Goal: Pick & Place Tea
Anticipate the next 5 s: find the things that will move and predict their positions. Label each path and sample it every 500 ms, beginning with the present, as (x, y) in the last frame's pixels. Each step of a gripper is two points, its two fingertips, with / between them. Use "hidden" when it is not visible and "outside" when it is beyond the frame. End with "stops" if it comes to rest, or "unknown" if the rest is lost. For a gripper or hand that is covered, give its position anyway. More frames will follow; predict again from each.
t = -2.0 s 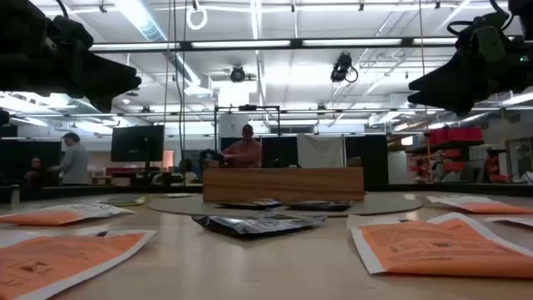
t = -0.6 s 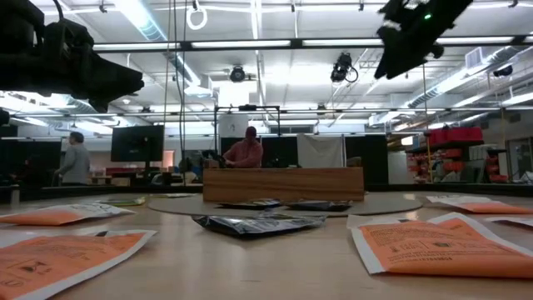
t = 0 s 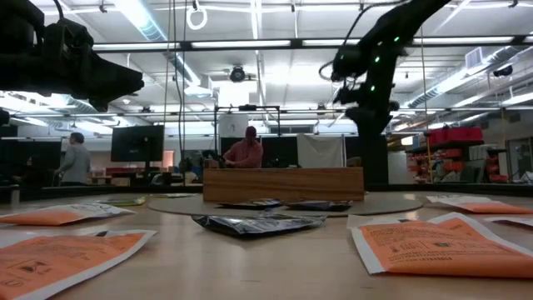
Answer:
robot's right gripper: (362, 150)/(372, 145) (355, 179)/(366, 174) (353, 194)/(363, 188) (350, 194)/(360, 192) (351, 194)/(356, 193) (352, 192)/(352, 192) (358, 177)/(358, 177) (348, 181)/(349, 179) (354, 193)/(354, 188) (354, 198)/(354, 195) (351, 197)/(351, 197)

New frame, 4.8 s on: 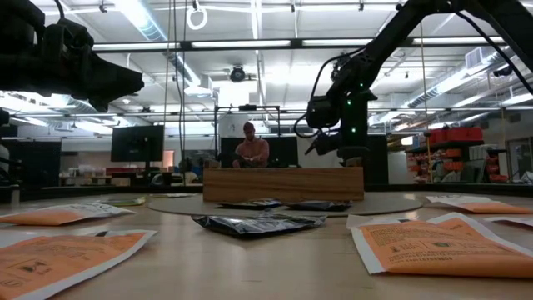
yellow tea packet: hidden hidden (329, 152) (311, 122) (290, 90) (289, 79) (285, 64) (282, 57) (282, 57) (281, 60) (276, 67)
robot's left gripper: (146, 86)/(143, 78) (146, 86)/(143, 78) (147, 83)/(143, 76) (143, 46)/(141, 52) (151, 25)/(152, 34) (211, 29)/(209, 46) (254, 40)/(251, 57) (270, 49)/(266, 65) (274, 46)/(271, 57) (272, 54)/(272, 54) (266, 62)/(266, 62)
robot's right gripper: (353, 197)/(353, 197) (349, 183)/(349, 183) (339, 147)/(339, 147) (320, 119)/(320, 119) (303, 90)/(303, 90) (307, 85)/(307, 85) (302, 59)/(302, 59) (300, 58)/(300, 58) (298, 56)/(298, 56) (297, 56)/(297, 56) (294, 47)/(294, 53)

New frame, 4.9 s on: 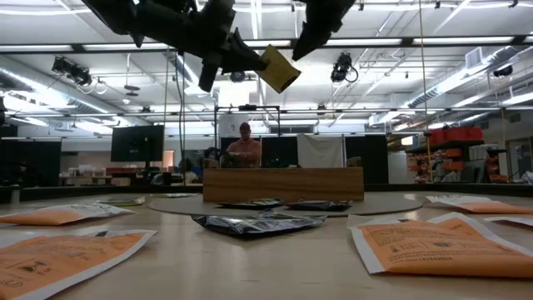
yellow tea packet: (277, 69) (269, 56) (261, 42) (255, 32) (257, 31) (257, 30) (256, 36) (268, 59) (291, 83) (308, 113) (321, 148)
robot's left gripper: (267, 64)/(267, 64) (259, 52)/(259, 52) (247, 34)/(247, 35) (246, 29)/(246, 30) (245, 26)/(245, 27) (244, 25)/(245, 27) (244, 32)/(244, 34) (242, 39)/(243, 47) (229, 49)/(231, 55) (227, 55)/(229, 61) (226, 65)/(229, 70)
robot's right gripper: (295, 51)/(294, 57) (302, 48)/(305, 59) (289, 18)/(288, 41) (270, 22)/(269, 49) (267, 19)/(265, 46) (263, 18)/(261, 36) (264, 36)/(264, 37) (273, 52)/(273, 52) (307, 86)/(307, 86) (327, 128)/(327, 128) (327, 140)/(327, 140)

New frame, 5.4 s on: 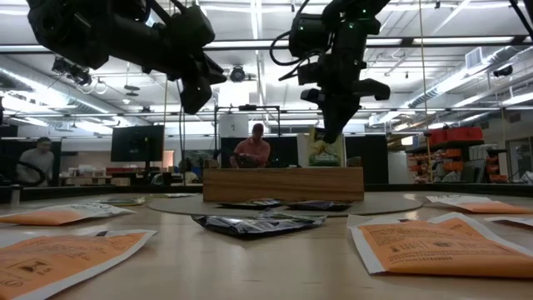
yellow tea packet: (325, 148) (330, 160) (328, 167) (325, 170) stops
robot's left gripper: (225, 72)/(227, 78) (219, 73)/(221, 79) (219, 73)/(221, 79) (219, 73)/(221, 79) (224, 85)/(226, 90) (228, 108)/(229, 110) (202, 132)/(202, 136) (194, 165)/(194, 170) (190, 179)/(185, 181) (191, 183)/(184, 185) (186, 198)/(178, 200)
robot's right gripper: (331, 142)/(331, 142) (334, 156)/(333, 156) (339, 156)/(329, 154) (336, 151)/(325, 148) (338, 116)/(331, 114) (339, 75)/(335, 76) (340, 76)/(334, 78) (337, 73)/(331, 76) (338, 72)/(332, 75) (342, 93)/(335, 94) (343, 103)/(335, 104)

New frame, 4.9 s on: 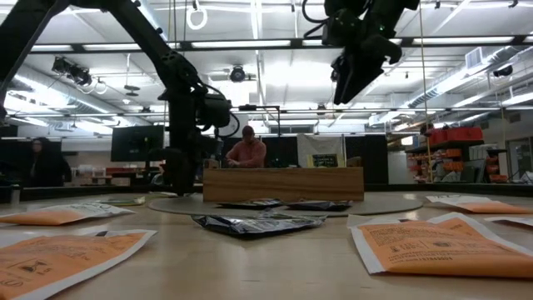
yellow tea packet: (172, 194) (175, 194) (194, 194) (199, 194) (199, 194) (195, 194) (191, 194) (191, 194) (191, 194) (193, 194) (196, 193)
robot's left gripper: (186, 197)/(178, 199) (187, 200)/(184, 201) (193, 190)/(192, 190) (195, 181)/(191, 183) (194, 181)/(188, 183) (197, 191)/(187, 194) (195, 195)/(187, 196) (191, 196)/(185, 196) (183, 203)/(183, 203) (190, 188)/(190, 188) (194, 184)/(189, 186)

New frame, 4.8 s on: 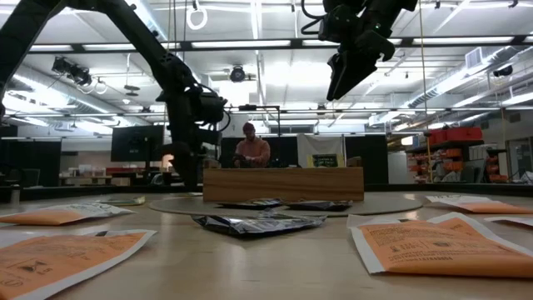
yellow tea packet: (198, 193) (192, 193) (192, 193) (194, 193) (194, 189) (194, 184) (196, 174) (232, 141) (260, 112) (280, 92) (285, 85)
robot's left gripper: (194, 186)/(190, 187) (191, 185)/(187, 186) (189, 195)/(187, 196) (189, 202)/(188, 202) (193, 196)/(193, 196) (196, 189)/(196, 189) (212, 174)/(212, 174) (239, 130)/(239, 130) (256, 105)/(256, 105) (274, 86)/(274, 86) (280, 74)/(280, 74)
robot's right gripper: (336, 98)/(329, 100) (336, 98)/(329, 100) (335, 97)/(328, 98) (334, 96)/(327, 98) (334, 96)/(327, 98) (335, 97)/(328, 99) (340, 99)/(332, 101) (337, 104)/(333, 102) (300, 75)/(299, 75) (293, 64)/(292, 66) (294, 64)/(293, 67)

